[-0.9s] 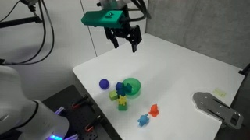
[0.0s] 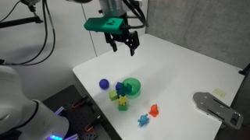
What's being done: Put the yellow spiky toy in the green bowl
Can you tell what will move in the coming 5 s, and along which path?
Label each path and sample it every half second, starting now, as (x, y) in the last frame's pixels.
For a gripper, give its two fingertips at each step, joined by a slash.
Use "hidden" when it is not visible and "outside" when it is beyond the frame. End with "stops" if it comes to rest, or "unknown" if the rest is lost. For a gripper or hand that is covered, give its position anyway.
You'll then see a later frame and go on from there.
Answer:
gripper: (132, 56)/(116, 52) (130, 68)/(116, 63) (128, 82)/(116, 76) (129, 92)/(117, 86) (127, 94)/(116, 89) (127, 100)/(116, 95) (124, 102)/(118, 100) (122, 100)/(122, 100) (123, 100)/(120, 99) (127, 101)/(117, 97) (125, 100)/(119, 98)

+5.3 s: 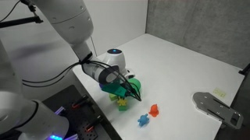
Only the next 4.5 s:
yellow spiky toy: (122, 101) (120, 101) (123, 91) (130, 83) (133, 84) (135, 87) stops
gripper: (123, 99)/(122, 98) (121, 99)/(119, 98) (123, 89)/(122, 88) (131, 79)/(129, 79) (134, 81)/(132, 81) (138, 81)/(130, 79) (135, 77)/(124, 72) (127, 72)/(116, 66) (120, 66)/(108, 58) unknown

